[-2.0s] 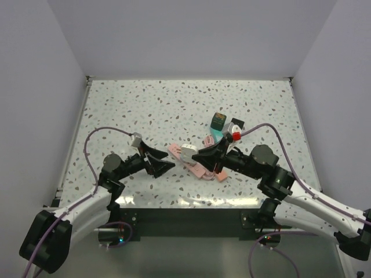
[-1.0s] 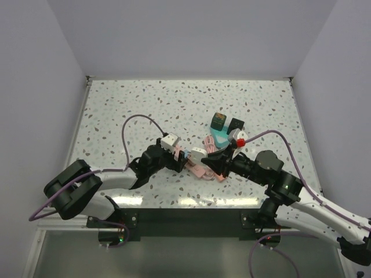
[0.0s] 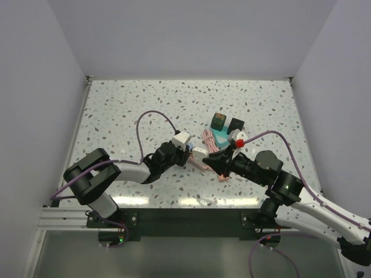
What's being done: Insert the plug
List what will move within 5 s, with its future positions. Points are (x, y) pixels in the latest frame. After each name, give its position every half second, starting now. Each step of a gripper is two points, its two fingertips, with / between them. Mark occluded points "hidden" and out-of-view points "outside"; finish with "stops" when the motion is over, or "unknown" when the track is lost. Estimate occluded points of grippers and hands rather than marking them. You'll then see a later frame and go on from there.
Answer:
pink power strip: (191, 159) (171, 152) (168, 149) (170, 150) stops
bundled pink cord: (211, 145) (203, 132) (198, 127) stops
robot's left gripper: (185, 149)/(190, 152) (162, 147)/(168, 148) (162, 148)/(170, 147) (159, 153)/(178, 155) (144, 147)/(163, 150) (149, 143)/(166, 146) (154, 142)/(170, 146) (156, 146)/(173, 150) (138, 139)/(156, 139) (144, 137)/(161, 136) (150, 145)/(164, 145)
robot's right gripper: (203, 158)/(205, 155) (202, 158)/(204, 156) (201, 159)/(203, 157) (200, 159)/(202, 157) (199, 160)/(201, 157) (201, 159)/(203, 157) (200, 160)/(202, 157) (198, 161)/(200, 158) (198, 154)/(201, 152) (205, 152)/(208, 150) (207, 147)/(209, 146)

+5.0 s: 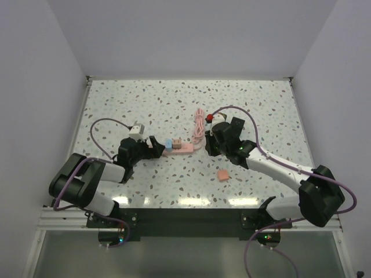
pink power strip: (172, 149) (185, 159) (189, 161) stops
robot's left gripper: (150, 146)/(164, 146) (166, 162)/(178, 166) (169, 165)/(182, 170) (163, 163)/(177, 167) (163, 163)/(176, 167) (164, 163)/(176, 167) stops
robot's right gripper: (207, 147)/(209, 146) (207, 148)/(210, 147) (204, 152)/(207, 150) (191, 161)/(193, 159) (188, 161)/(190, 159) (184, 161)/(186, 159) (184, 162)/(187, 160) (184, 161)/(186, 159) stops

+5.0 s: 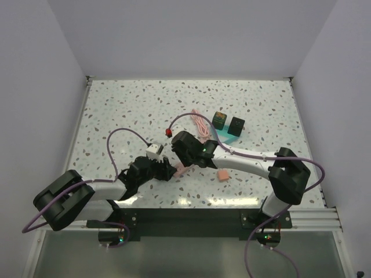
robot's right gripper: (183, 159)/(186, 157) (182, 159)/(185, 158) (183, 160)/(185, 158) (182, 159)/(185, 158) (182, 162)/(185, 161) (182, 162)/(184, 161) (182, 163)/(184, 162) (182, 166)/(189, 163) (191, 166)/(208, 158) (215, 171)/(234, 166) (214, 178)/(230, 173)

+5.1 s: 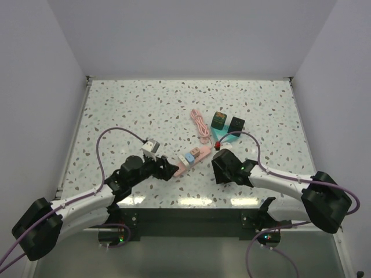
salmon plug cube: hidden hidden hidden hidden hidden (190, 174) (184, 171) (178, 170) (176, 169) (184, 166) (210, 158)
robot's left gripper: (167, 161)/(178, 167) (175, 166)/(184, 173) (181, 171)/(188, 179) (187, 175)/(191, 182) (194, 180)/(195, 184) (189, 171)/(189, 175) (185, 166)/(184, 173) (177, 164)/(176, 173) (177, 164)/(175, 174) (178, 157)/(178, 172) (183, 143)/(192, 155)
robot's right gripper: (217, 178)/(226, 175) (201, 183)/(207, 177) (191, 186)/(195, 178) (189, 189)/(193, 180) (191, 188)/(195, 179) (191, 182)/(201, 165) (184, 169)/(194, 156) (179, 172)/(183, 162) (177, 173)/(179, 167) (181, 169)/(184, 164) (217, 156)/(221, 152)

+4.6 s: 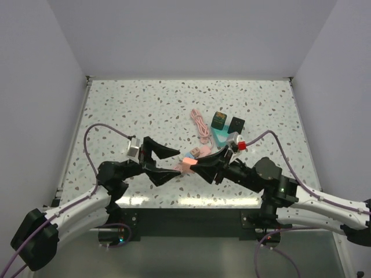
pink power strip: (191, 161) (191, 161) (191, 161) (190, 160) (188, 156) (187, 145) (187, 132) stops
white plug adapter: (182, 161) hidden (185, 163) (185, 162) (184, 159) (184, 148) (185, 135) hidden hidden hidden hidden
salmon plug cube: (189, 164) (219, 155) (224, 156) (227, 157) (222, 157) (214, 159) (206, 160) (195, 156) (184, 151) (183, 144) (184, 141)
bundled pink cord: (201, 126) (201, 126) (201, 126) (199, 123) (192, 118) (180, 111) (168, 105) stops
robot's left gripper: (179, 152)/(180, 171) (187, 139)/(198, 151) (194, 140)/(206, 153) (193, 147)/(198, 153) (189, 143)/(194, 146) (184, 131)/(189, 132) (183, 122)/(189, 122) (175, 123)/(192, 124) (151, 116)/(170, 115) (144, 127)/(161, 128) (145, 130)/(161, 131)
robot's right gripper: (191, 165)/(194, 160) (219, 156)/(224, 152) (225, 158)/(230, 154) (227, 159)/(232, 155) (221, 159)/(226, 155) (213, 161)/(218, 157) (205, 162)/(209, 159) (189, 153)/(194, 150) (174, 147)/(179, 145) (178, 135)/(183, 134) (183, 140)/(188, 139)

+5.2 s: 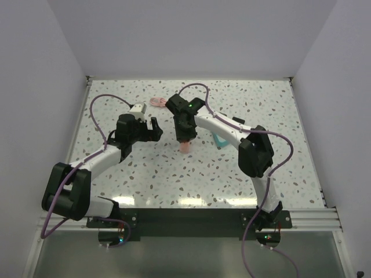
robot's right gripper: (182, 140)/(187, 140) (182, 140)/(187, 139) (181, 137)/(187, 137) (182, 137)/(188, 137) (183, 137)/(188, 137) (182, 138)/(187, 138) (181, 139)/(187, 139) (181, 141)/(187, 141) (181, 142)/(187, 142) (181, 140)/(186, 140) (180, 146)/(195, 142)

